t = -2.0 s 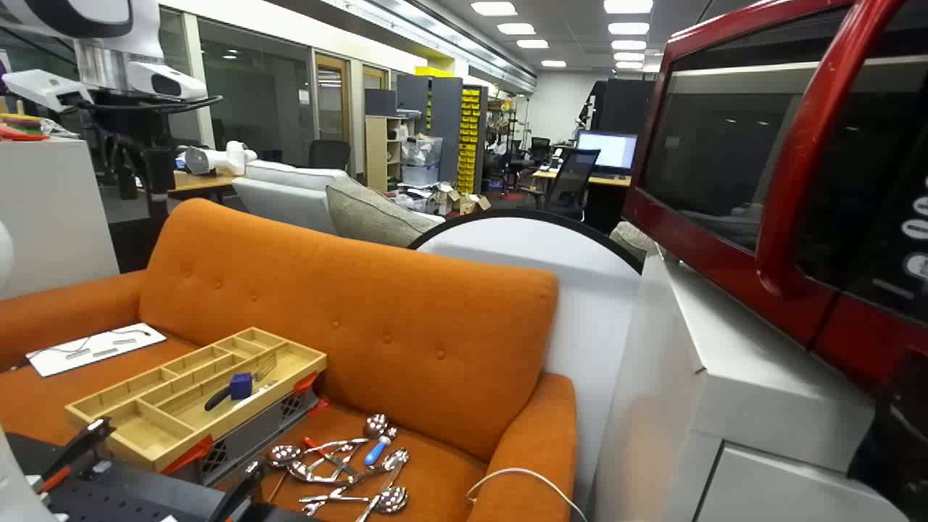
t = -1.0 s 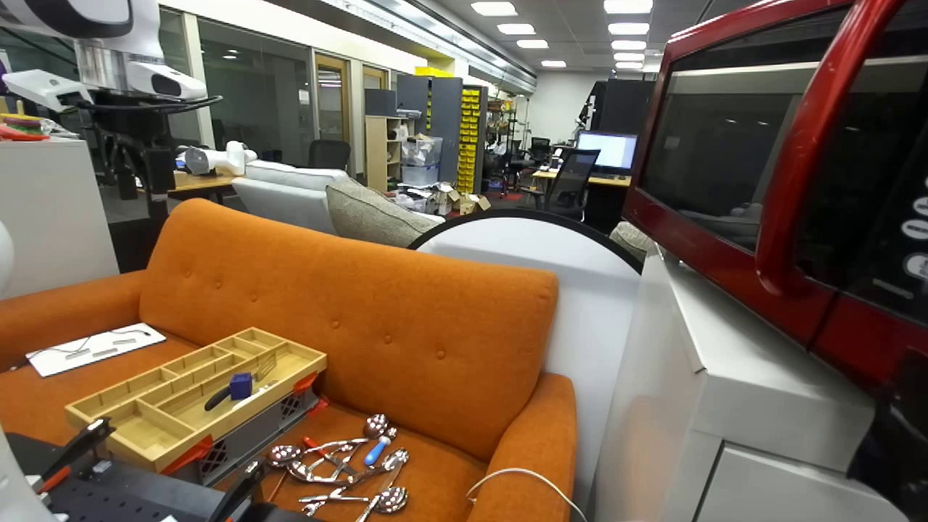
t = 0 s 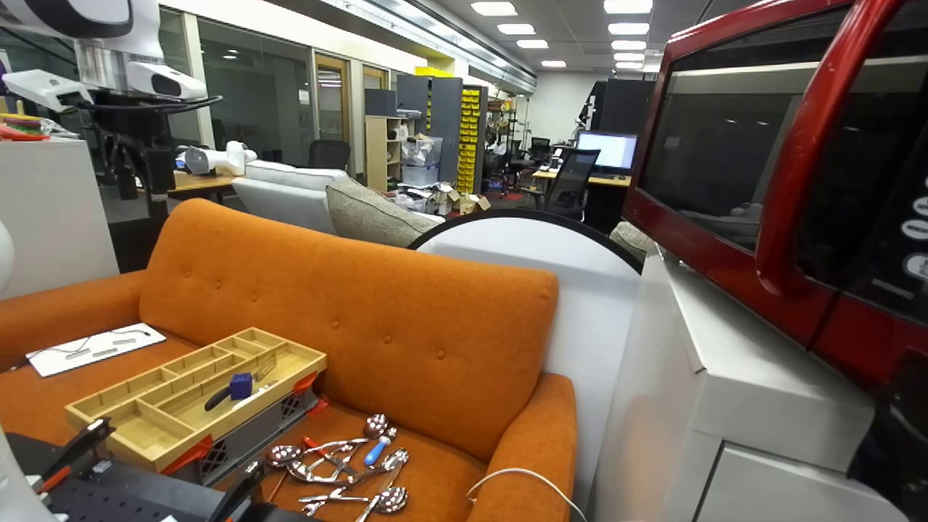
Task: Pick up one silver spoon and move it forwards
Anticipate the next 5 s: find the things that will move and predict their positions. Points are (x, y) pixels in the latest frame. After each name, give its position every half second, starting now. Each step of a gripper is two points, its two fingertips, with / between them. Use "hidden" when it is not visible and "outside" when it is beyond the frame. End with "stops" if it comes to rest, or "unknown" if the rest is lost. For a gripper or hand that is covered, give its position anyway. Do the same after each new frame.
gripper: (163, 214)/(133, 198) (163, 214)/(133, 198) (163, 214)/(133, 198) (171, 225)/(144, 209) (212, 258)/(193, 243) (212, 257)/(193, 242) (226, 294)/(225, 275) (228, 344)/(238, 324) (229, 343)/(239, 323) (238, 375)/(253, 354) (246, 406)/(264, 384)

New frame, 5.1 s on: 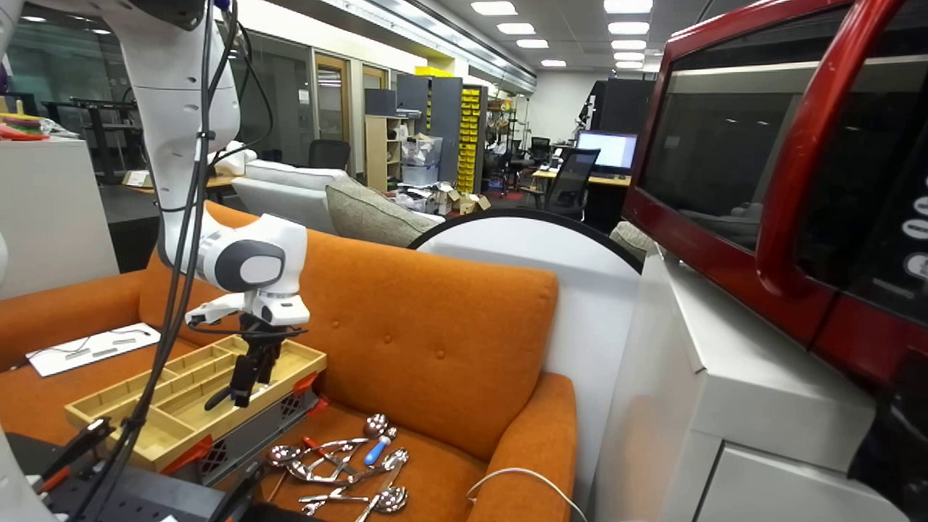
gripper: (246, 404)/(264, 382) (246, 402)/(264, 380) (253, 411)/(272, 388) (275, 466)/(296, 442) (288, 475)/(310, 452) (291, 478)/(314, 455) (295, 491)/(321, 470) (298, 491)/(322, 473) (311, 482)/(321, 474) (315, 481)/(317, 479) (308, 481)/(311, 479)

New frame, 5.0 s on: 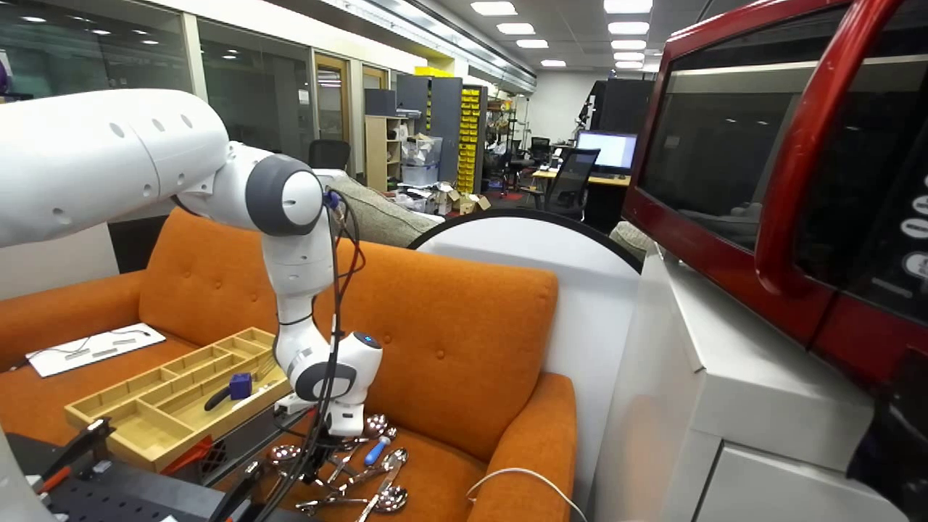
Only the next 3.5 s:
silver scoop spoon: (309, 474) (300, 457) (283, 445) (283, 464) (283, 482) (285, 497) (294, 503) (297, 507)
gripper: (308, 481)/(311, 479) (319, 453)/(322, 450) (301, 445)/(302, 443) (290, 458)/(290, 456) (271, 487)/(269, 486) (273, 521)/(273, 520) (274, 521)/(275, 515) (287, 503)/(291, 489)

